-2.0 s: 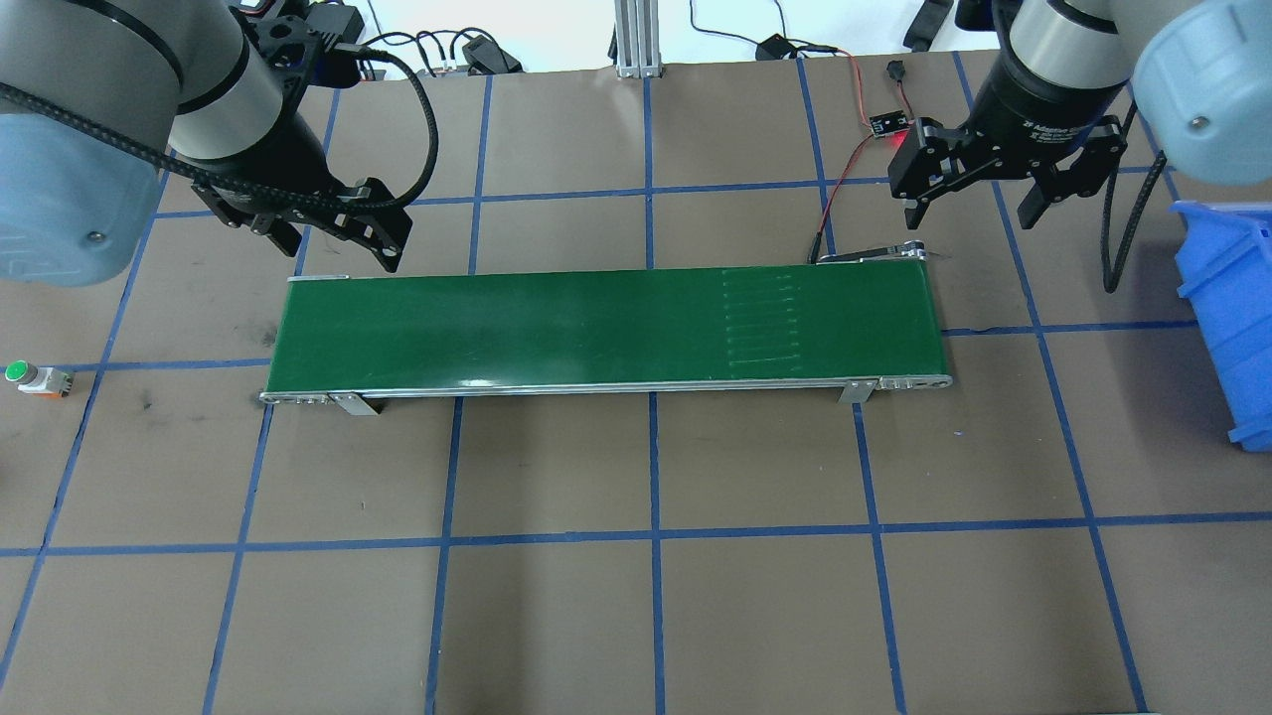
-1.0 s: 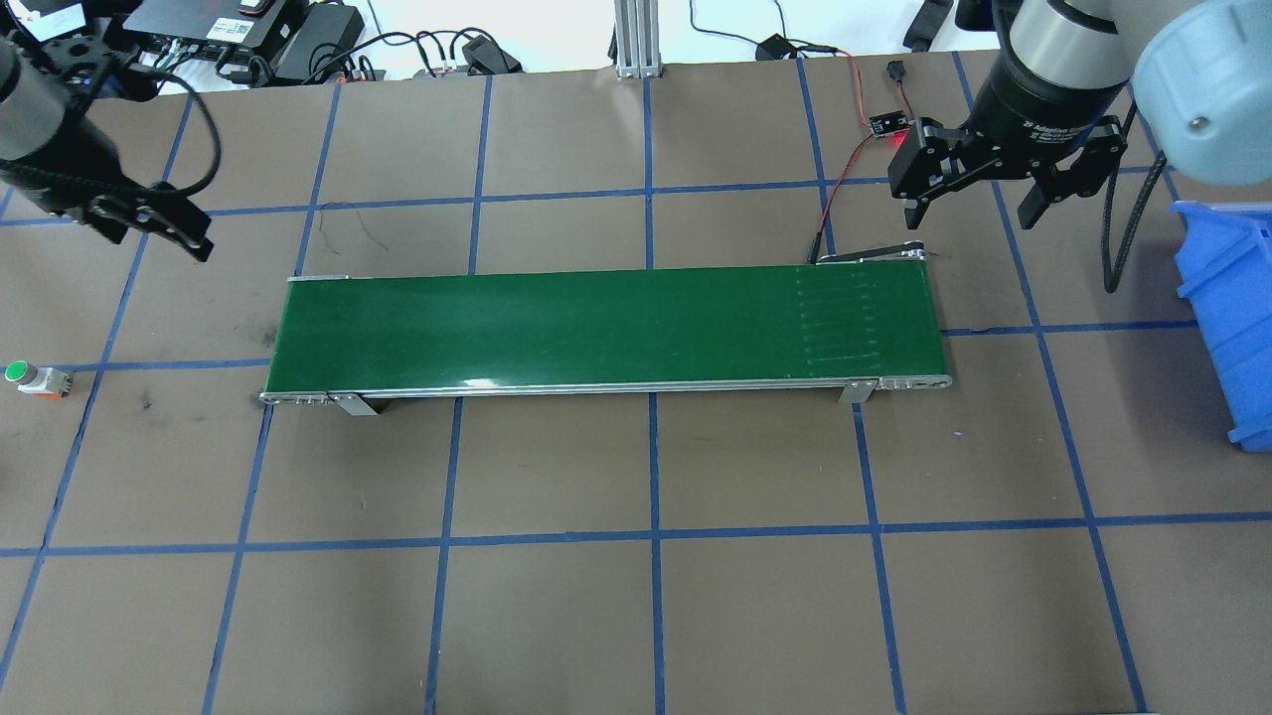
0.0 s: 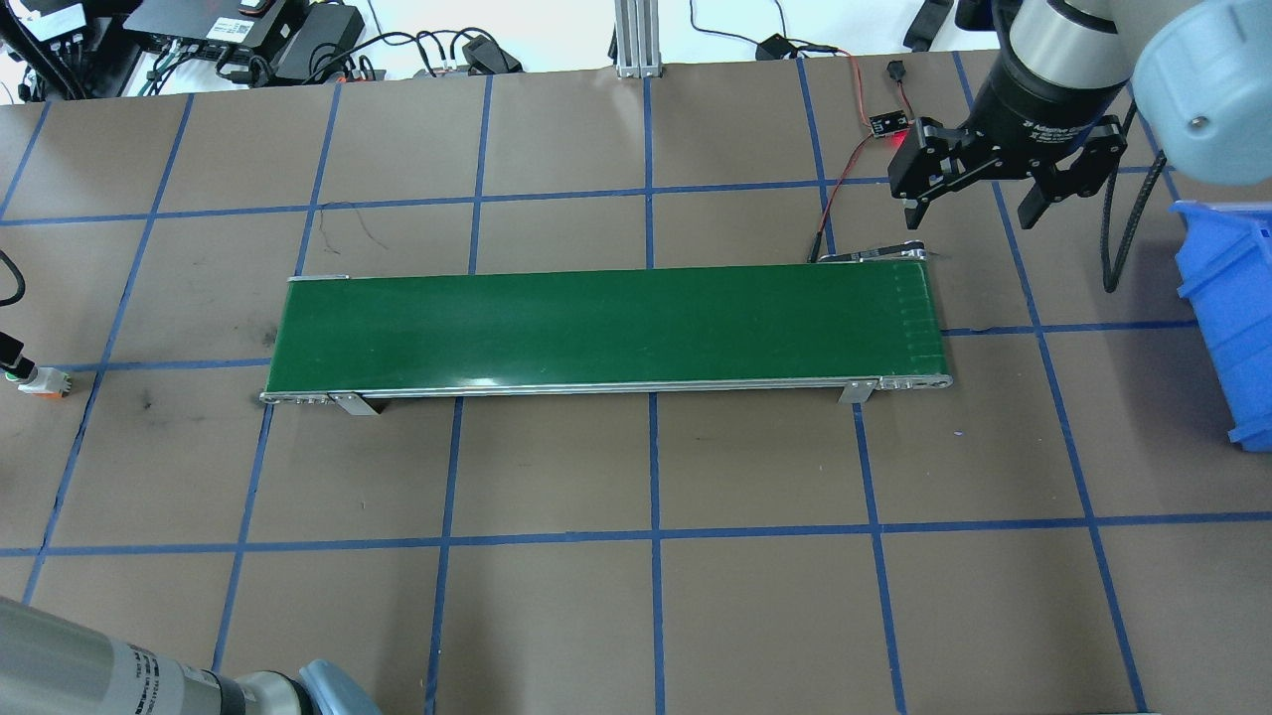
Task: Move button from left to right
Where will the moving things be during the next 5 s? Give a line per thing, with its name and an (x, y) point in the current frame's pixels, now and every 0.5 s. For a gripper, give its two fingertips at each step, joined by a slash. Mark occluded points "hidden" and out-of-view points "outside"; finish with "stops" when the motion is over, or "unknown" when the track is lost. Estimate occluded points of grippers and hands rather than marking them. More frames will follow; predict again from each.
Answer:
green-capped push button: (38, 379) (38, 379) (38, 379) (38, 379) (41, 378) (87, 306) (205, 254) (282, 278) (287, 299) (296, 306) (346, 308)
left gripper: (0, 367)/(28, 381) (0, 382)/(50, 396) (6, 386)/(62, 397) (21, 380)/(63, 391) (25, 378)/(65, 388) (71, 303)/(113, 314) (187, 253)/(229, 262) (264, 278)/(304, 283) (269, 301)/(310, 303) (274, 305)/(320, 307) (291, 294)/(372, 296)

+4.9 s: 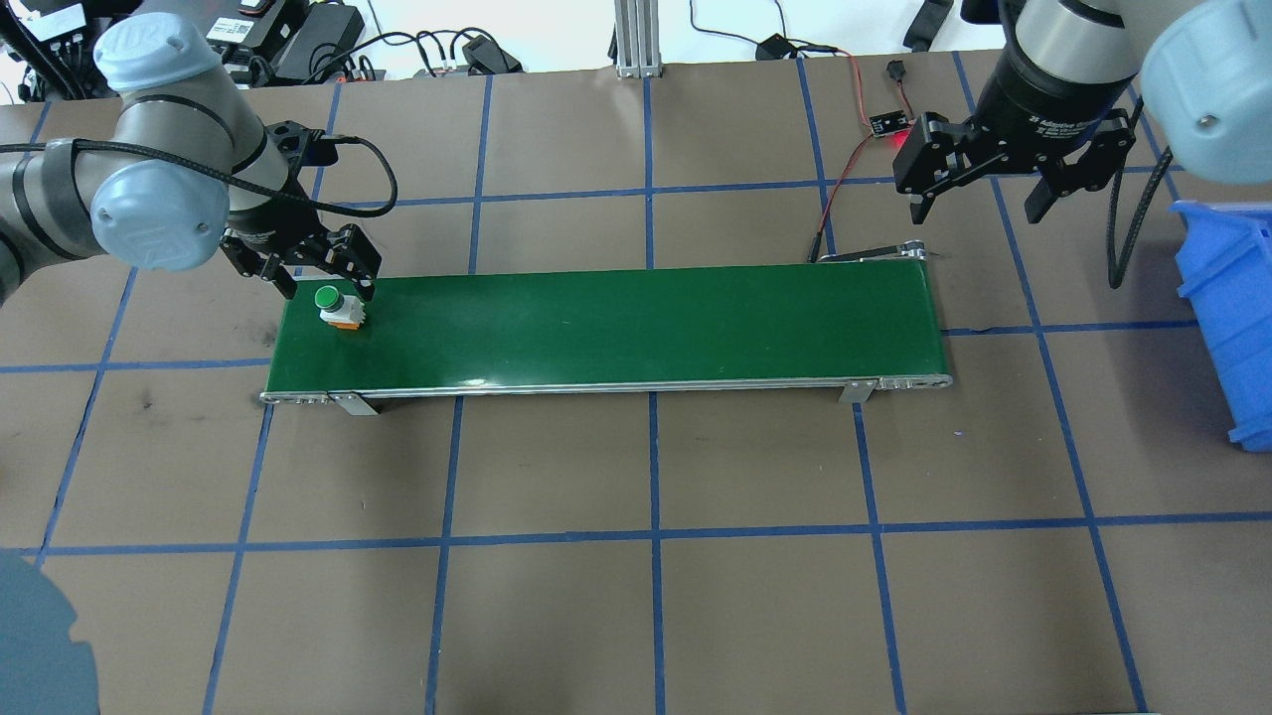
green-capped push button: (340, 308) (384, 306) (427, 304) (471, 304) (516, 302) (561, 300) (605, 300) (651, 298) (692, 297) (739, 296) (782, 294)
left gripper: (288, 296)/(368, 298) (310, 282)/(400, 286) (348, 266)/(441, 272) (350, 256)/(445, 262) stops
right gripper: (918, 222)/(1033, 220) (920, 218)/(1036, 216) (920, 214)/(1035, 212) (913, 203)/(1028, 203) (889, 217)/(993, 218) (870, 240)/(964, 241) (862, 253)/(955, 254) (839, 234)/(931, 243) (793, 214)/(879, 235) (737, 229)/(816, 254) (752, 269)/(827, 286)

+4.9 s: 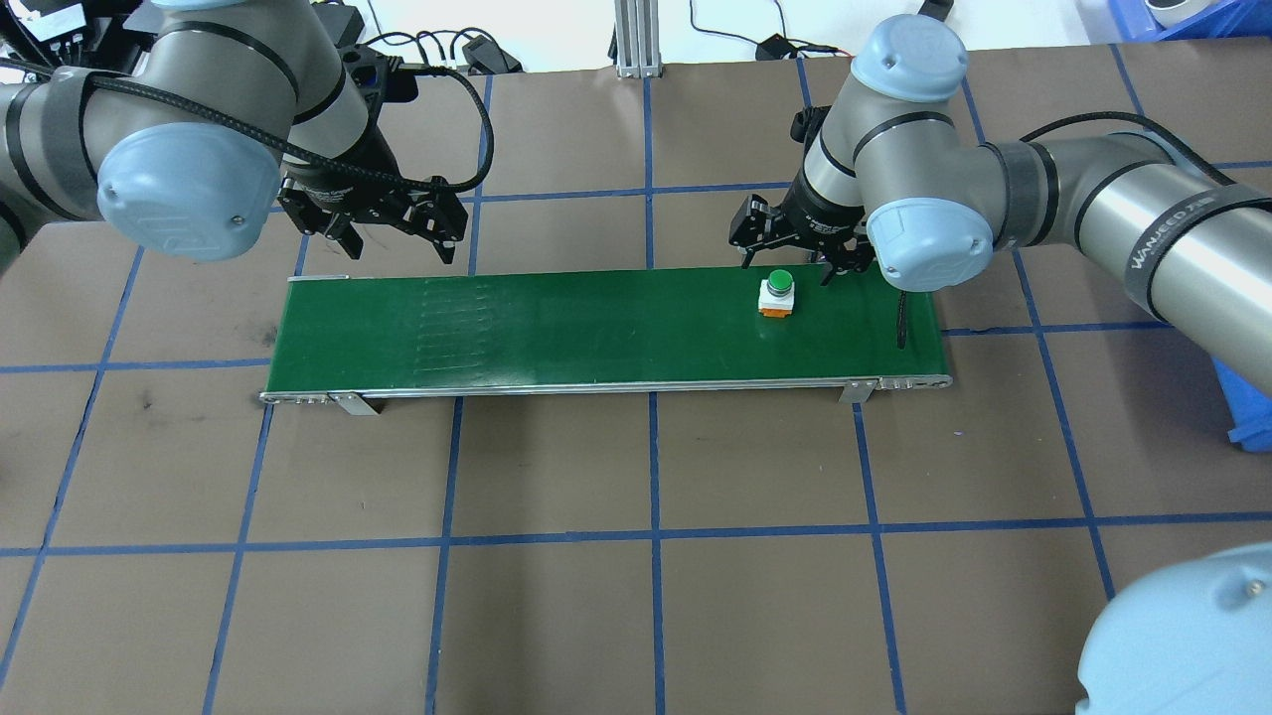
green-capped push button: (777, 294) (818, 293) (903, 242) (1090, 208) (1245, 215) hidden hidden hidden hidden hidden hidden
right gripper: (745, 264)/(825, 284) (794, 297)/(842, 301) (879, 249)/(925, 248) (1062, 221)/(1113, 210) (1223, 223)/(1250, 212) outside outside outside outside outside outside

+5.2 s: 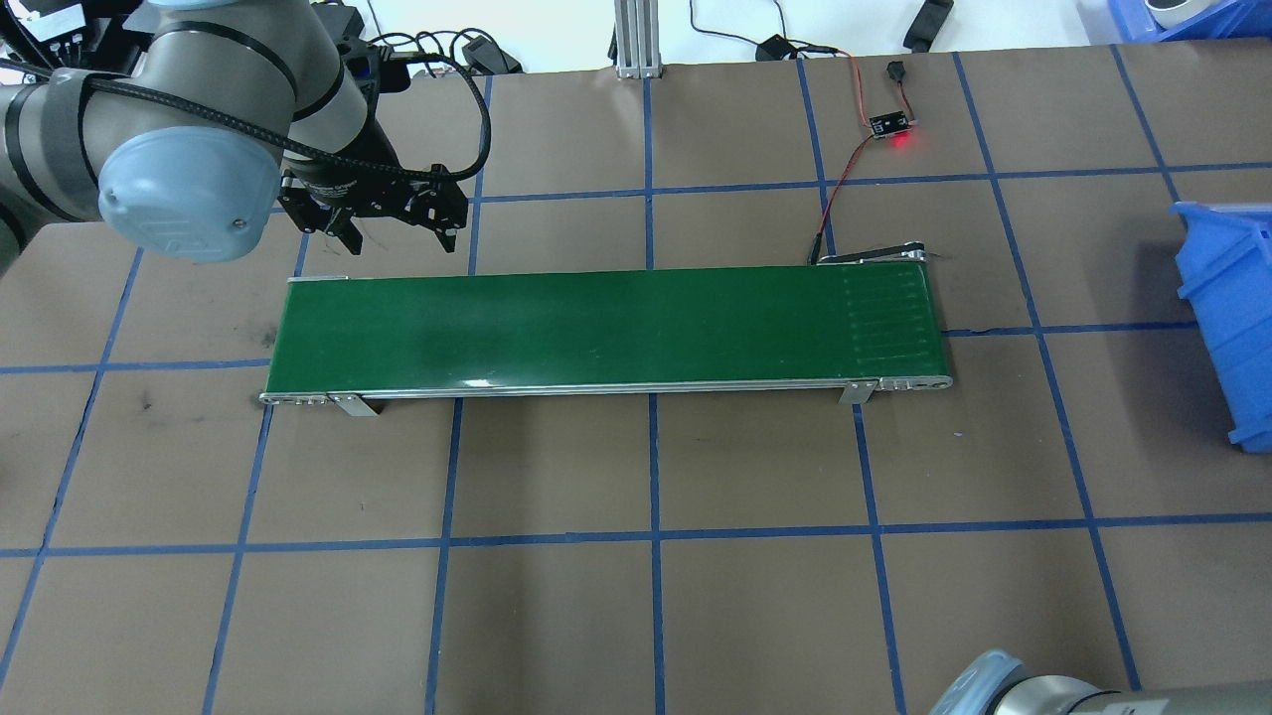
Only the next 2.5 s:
left gripper: (356, 254)/(449, 252) (349, 254)/(447, 250) (326, 259)/(431, 257) (307, 261)/(416, 258) (294, 274)/(406, 271) (290, 278)/(403, 276)
right gripper: outside (1199, 220)/(1270, 202) (1027, 220)/(1142, 203) (989, 233)/(1102, 216) (978, 239)/(1092, 219) (980, 240)/(1093, 220)

